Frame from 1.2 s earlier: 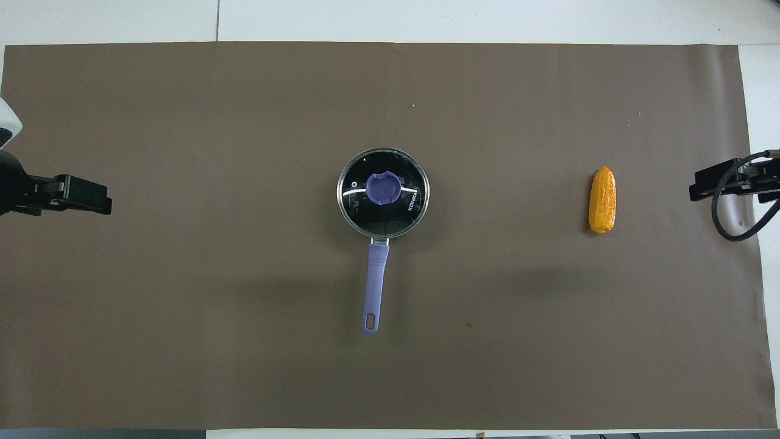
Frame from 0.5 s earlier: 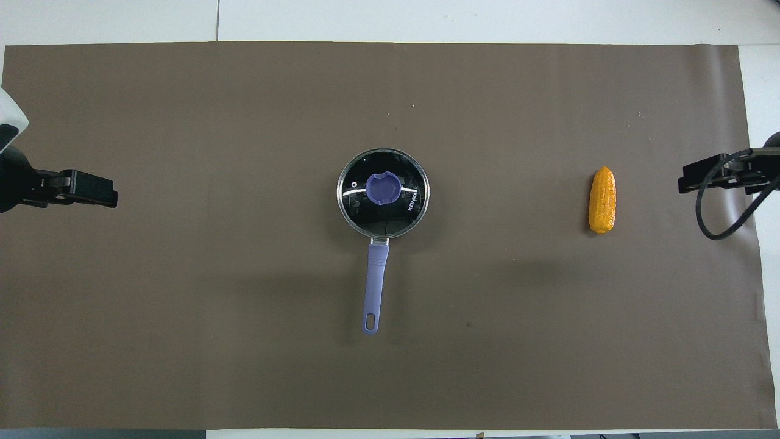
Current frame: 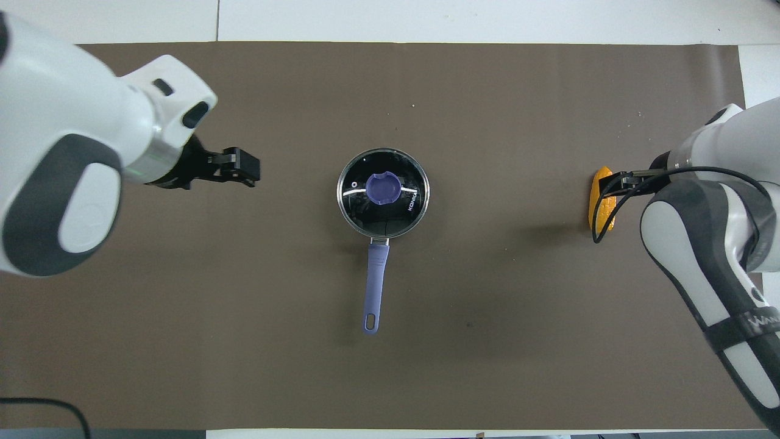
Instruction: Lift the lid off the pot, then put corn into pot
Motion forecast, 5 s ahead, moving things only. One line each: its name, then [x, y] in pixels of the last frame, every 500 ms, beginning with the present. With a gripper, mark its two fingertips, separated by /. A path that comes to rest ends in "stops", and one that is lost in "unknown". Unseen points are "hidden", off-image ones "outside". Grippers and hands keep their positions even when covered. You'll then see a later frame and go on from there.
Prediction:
glass lid with purple knob: [383, 193] [383, 193] [383, 193] [383, 193] [383, 193] [383, 193] [384, 192] [361, 183] [245, 172] [110, 185] [124, 207]
yellow corn cob: [602, 200] [602, 200] [602, 200] [598, 201] [596, 194] [596, 183] [594, 183] [578, 176] [556, 166] hidden hidden
robot's left gripper: [247, 177]/[187, 180] [389, 168]/[337, 173] [406, 181]/[357, 181] [401, 179]/[353, 179] [400, 182]/[352, 181] [399, 182]/[361, 182] [398, 183]/[365, 182] [389, 174]/[352, 176] [214, 146]/[172, 150] [102, 177]/[68, 179] [131, 201]/[99, 202]
robot's right gripper: [653, 191]/[603, 193] [626, 201]/[581, 202] [621, 204]/[581, 204] [606, 209]/[588, 209] [610, 191]/[590, 193] [607, 188]/[587, 190] [605, 189]/[585, 190] [596, 183]/[575, 185] [479, 170]/[457, 170] [380, 187]/[360, 185] [394, 191]/[367, 189]

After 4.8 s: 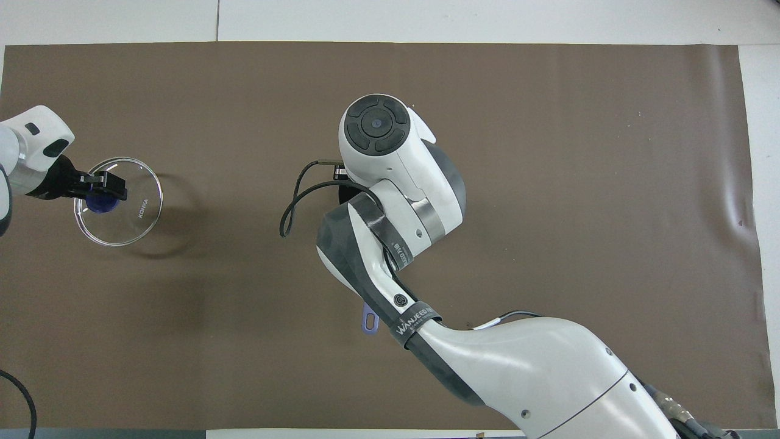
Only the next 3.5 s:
glass lid with purple knob: [118, 201] [132, 214] [139, 214] stops
robot's left gripper: [123, 195]/[91, 196] [134, 204]/[103, 205] [143, 206]/[113, 205] [143, 207]/[110, 203] [126, 191]/[81, 187] [76, 187]/[15, 189] [87, 222]/[25, 223] [101, 218]/[38, 218]
robot's right gripper: [386, 187]/[367, 185] [426, 179]/[380, 171] [597, 146]/[539, 141] [758, 183]/[692, 182] [751, 197]/[687, 196] outside/[724, 196] stops

